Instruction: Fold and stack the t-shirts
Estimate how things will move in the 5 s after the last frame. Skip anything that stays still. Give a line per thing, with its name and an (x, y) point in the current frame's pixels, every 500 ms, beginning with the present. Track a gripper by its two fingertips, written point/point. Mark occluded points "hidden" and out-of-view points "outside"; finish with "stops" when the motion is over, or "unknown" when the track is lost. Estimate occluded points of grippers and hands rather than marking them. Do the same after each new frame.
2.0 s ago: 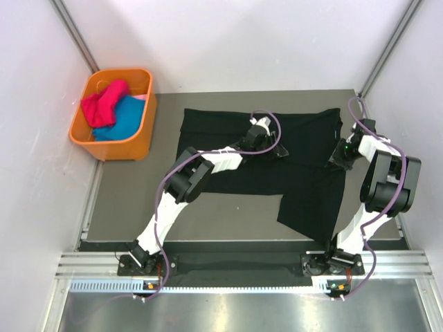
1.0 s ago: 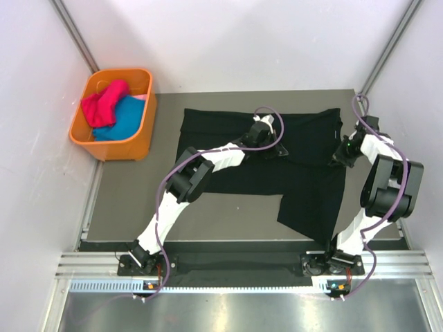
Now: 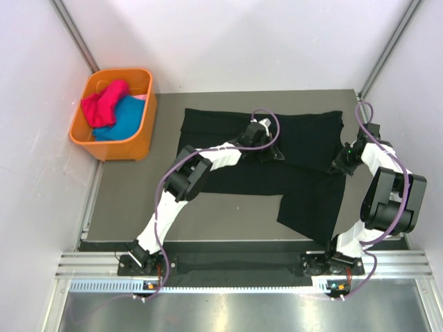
robot's left gripper: (284, 157)/(284, 157) (275, 158)/(280, 158) (248, 157)/(254, 157) (193, 174)/(200, 171) (164, 189)/(172, 183) (168, 194)/(174, 187) (171, 191)/(176, 185) (174, 188)/(174, 188) stops
robot's right gripper: (329, 171)/(329, 171) (339, 158)/(347, 164) (341, 137)/(355, 148) (322, 176)/(339, 188) (318, 190)/(335, 202) (318, 193)/(336, 205) (318, 192)/(336, 204) (325, 191)/(338, 202) (338, 207)/(342, 211) stops

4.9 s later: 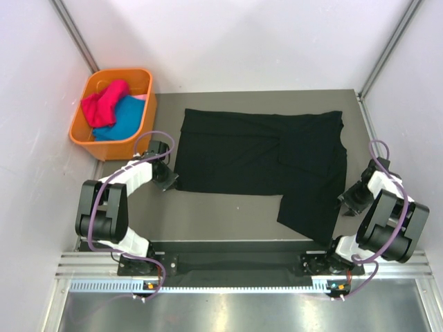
robot's right gripper: (336, 208)/(341, 214) (339, 210)/(339, 210) (338, 207)/(338, 207) (337, 196)/(337, 196) (327, 205)/(339, 215) (333, 211)/(336, 214) (329, 208)/(336, 213) (338, 213)/(342, 217) (335, 212)/(341, 218) (339, 215)/(339, 215) (340, 205)/(340, 205)

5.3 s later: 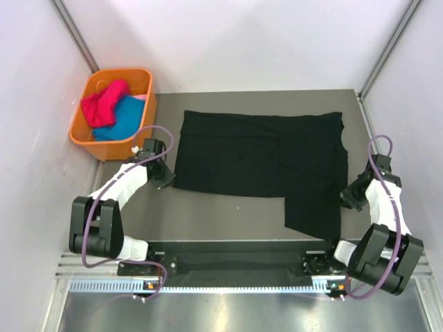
black t-shirt: (270, 165) (270, 158) (268, 148) (266, 142) (265, 141) stops
robot's left gripper: (172, 184)/(172, 184) (170, 167)/(170, 167) (175, 151)/(175, 151) (176, 139)/(176, 139) (177, 139)/(177, 139) (179, 135)/(179, 135) (171, 131)/(181, 127) (187, 140)/(191, 138) (192, 151)/(193, 150) stops
robot's right gripper: (340, 204)/(340, 204) (346, 184)/(346, 184) (342, 153)/(342, 153) (341, 137)/(341, 137) (338, 132)/(338, 132) (336, 133)/(336, 133) (339, 126)/(343, 130) (306, 131)/(308, 132) (279, 143)/(279, 143) (282, 147)/(282, 147) (283, 140)/(283, 140)

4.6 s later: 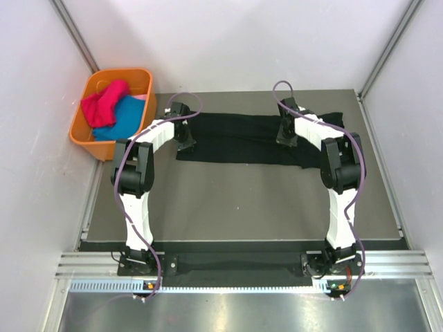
robot's left gripper: (191, 151)/(192, 150) (191, 151)/(191, 151) (191, 151)/(191, 151) (190, 154)/(191, 153) (193, 154)/(193, 154) (192, 155)/(193, 155) (193, 154)/(200, 151) (192, 167)/(201, 164) (180, 167)/(195, 161) (174, 165)/(187, 157) (182, 155)/(182, 155)
robot's right gripper: (282, 146)/(282, 146) (283, 140)/(283, 140) (285, 134)/(285, 134) (291, 131)/(294, 132) (290, 142)/(290, 143) (291, 142)/(293, 143) (332, 141)/(345, 153) (334, 164)/(345, 177) (336, 156)/(344, 166) (338, 158)/(339, 159) (337, 157)/(338, 158)

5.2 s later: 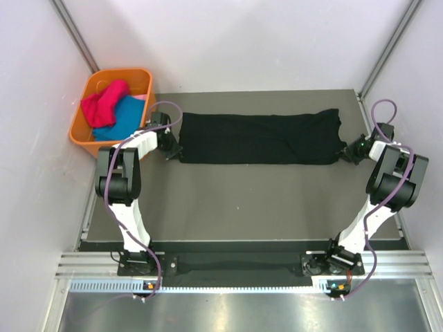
black t-shirt: (262, 138) (261, 146) (257, 155) (259, 161) (258, 161) (258, 162) stops
robot's left gripper: (182, 158)/(182, 158) (196, 192)/(196, 192) (224, 222)/(224, 222) (225, 192)/(242, 192) (186, 177)/(203, 175) (189, 202)/(191, 201) (192, 213)/(192, 213) (203, 233)/(203, 233) (195, 195)/(208, 191) (189, 199)/(202, 199) (192, 205)/(202, 204)
robot's right gripper: (337, 153)/(337, 154) (332, 134)/(332, 135) (321, 116)/(322, 117) (317, 112)/(319, 115) (315, 110)/(319, 115) (315, 111)/(318, 115) (310, 110)/(311, 111) (297, 104)/(297, 104) (311, 105)/(314, 108) (313, 125)/(324, 135) (274, 194)/(285, 199)

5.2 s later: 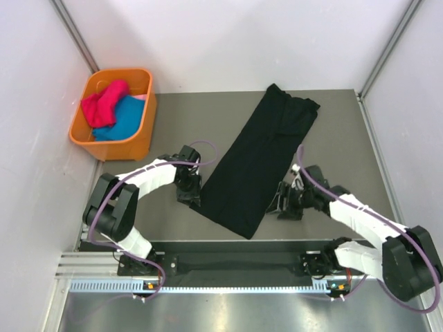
black t-shirt: (255, 163) (255, 163) (256, 163) (260, 165) (263, 170) (262, 172) (262, 174) (262, 173) (262, 171) (262, 168) (262, 167)
robot's left gripper: (192, 205)/(200, 205) (195, 206)/(195, 206) (197, 206)/(197, 206) (208, 217)/(208, 217) (220, 237)/(220, 237) (216, 218)/(228, 218) (217, 210)/(231, 210) (216, 209)/(230, 207) (215, 196)/(229, 193) (214, 199)/(226, 196) (212, 217)/(222, 215)
robot's right gripper: (267, 213)/(277, 217) (253, 228)/(261, 232) (249, 230)/(254, 234) (260, 234)/(260, 234) (275, 243)/(277, 244) (283, 177)/(298, 185) (300, 118)/(312, 128) (298, 107)/(303, 112) (292, 99)/(292, 99) (295, 94)/(299, 103) (309, 136)/(321, 148)

